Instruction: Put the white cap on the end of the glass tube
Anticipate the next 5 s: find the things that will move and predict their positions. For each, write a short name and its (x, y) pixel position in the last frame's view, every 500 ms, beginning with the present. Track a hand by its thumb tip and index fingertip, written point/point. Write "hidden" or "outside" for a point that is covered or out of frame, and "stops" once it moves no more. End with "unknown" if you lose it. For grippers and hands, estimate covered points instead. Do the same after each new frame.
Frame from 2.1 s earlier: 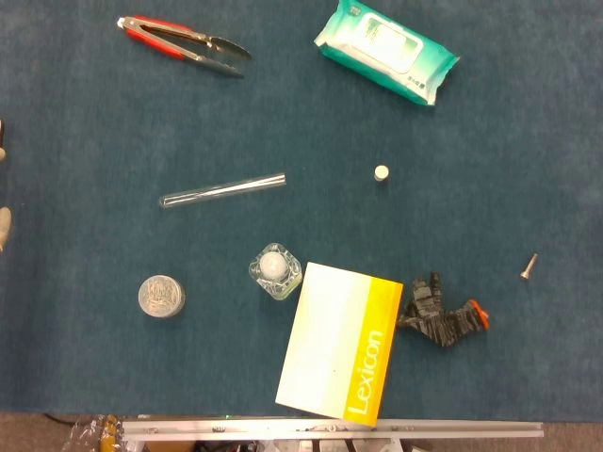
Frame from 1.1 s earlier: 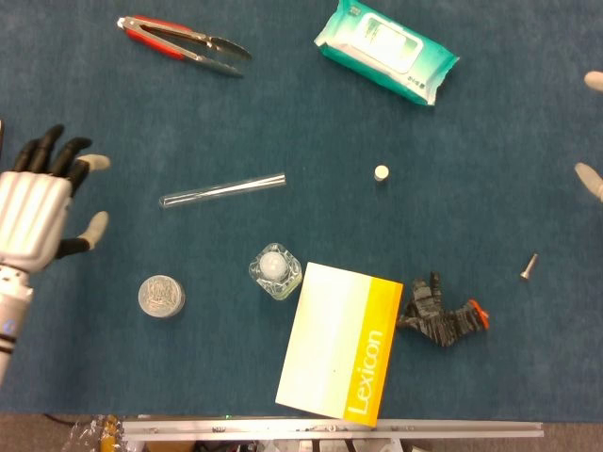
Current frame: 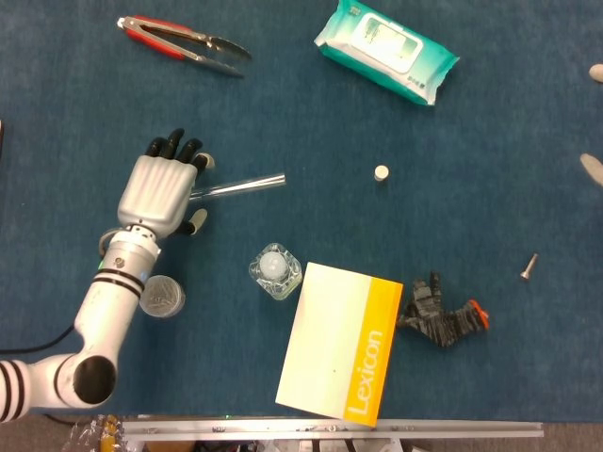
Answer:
clear glass tube: (222, 190) (222, 190) (222, 191) (212, 195) (198, 197) (191, 197) (191, 197) (189, 197) (187, 196) (162, 186) (142, 183)
left robot hand: (204, 211)/(211, 166) (211, 206)/(214, 176) (210, 206)/(211, 183) (195, 205)/(198, 188) (187, 205)/(192, 184) (190, 205)/(195, 181) (193, 204)/(194, 186) (191, 204)/(194, 187) (188, 202)/(190, 187) (166, 194)/(167, 178) (146, 191)/(147, 175)
right robot hand: (582, 156)/(591, 72) (591, 156)/(600, 72) (599, 156)/(601, 73) outside outside outside outside outside outside (569, 162)/(568, 97) (499, 173)/(488, 128)

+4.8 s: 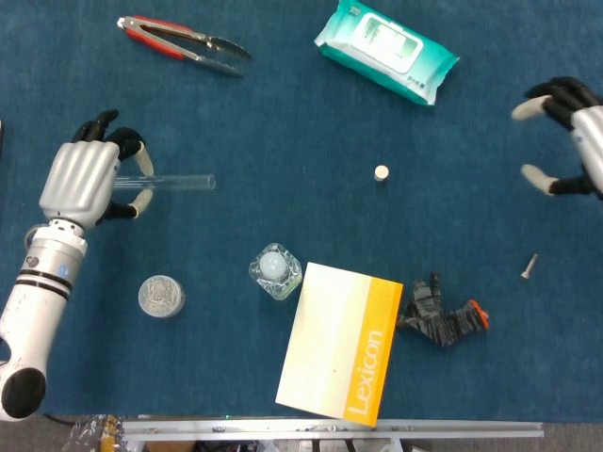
clear glass tube: (144, 183) (139, 184) (142, 190) (142, 194) (139, 195) (136, 194) (132, 193) (132, 192) (142, 191) (166, 194) (185, 197)
small white cap: (381, 173) (381, 173) (381, 173) (381, 173) (381, 173) (381, 173) (381, 173) (376, 168) (349, 149) (318, 151) (292, 159)
left robot hand: (149, 190)/(150, 174) (142, 191)/(143, 175) (144, 198)/(145, 182) (144, 202)/(146, 186) (141, 202)/(143, 187) (139, 202)/(141, 187) (136, 201)/(137, 186) (135, 200)/(137, 185) (148, 198)/(149, 182) (173, 202)/(175, 186) (193, 204)/(195, 188)
right robot hand: (524, 169)/(514, 116) (462, 180)/(449, 146) (419, 186)/(403, 156) (398, 187)/(383, 160) (389, 184)/(378, 162) (385, 182)/(376, 163) (384, 181)/(376, 164) (378, 175)/(372, 160) (353, 157)/(345, 141) (323, 159)/(314, 142) (298, 167)/(289, 150)

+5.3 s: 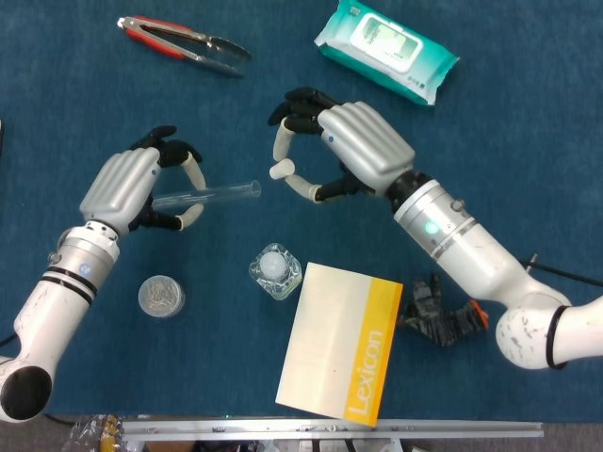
clear glass tube: (192, 198) (196, 198) (197, 198) (199, 199) (201, 200) (199, 200) (198, 199) (199, 197) (196, 196) (185, 198) (175, 204)
small white cap: (282, 169) (274, 178) (271, 182) (269, 183) (264, 184) (261, 186) (263, 188) (268, 192) (268, 197) (255, 199) (243, 207)
left robot hand: (200, 205)/(202, 188) (205, 205)/(206, 188) (206, 205)/(207, 189) (207, 206)/(209, 190) (210, 208)/(212, 191) (210, 207)/(211, 191) (208, 206)/(210, 190) (205, 205)/(207, 189) (197, 204)/(198, 188) (187, 205)/(187, 190) (178, 213)/(181, 192)
right robot hand: (287, 177)/(279, 159) (280, 186)/(271, 169) (277, 189)/(268, 172) (276, 190)/(267, 173) (271, 192)/(262, 175) (268, 194)/(260, 177) (270, 195)/(261, 178) (274, 193)/(262, 175) (286, 181)/(271, 160) (312, 156)/(297, 135) (367, 135)/(354, 111)

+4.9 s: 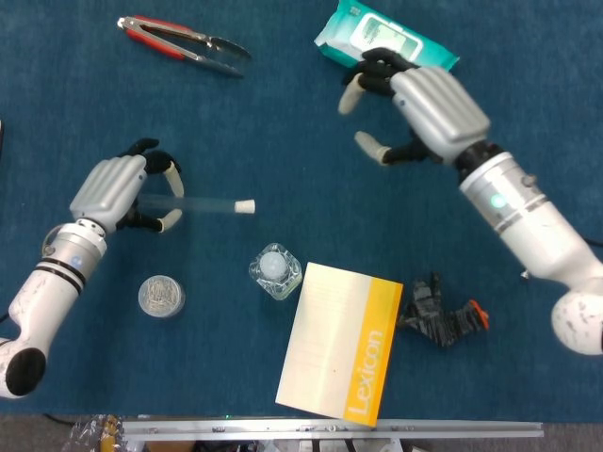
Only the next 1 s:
small white cap: (245, 206) (235, 212) (235, 213)
left robot hand: (179, 211)/(180, 195) (176, 220)/(183, 178) (120, 183)/(125, 120)
right robot hand: (357, 136)/(344, 112) (406, 131)/(392, 105) (497, 134)/(484, 102)

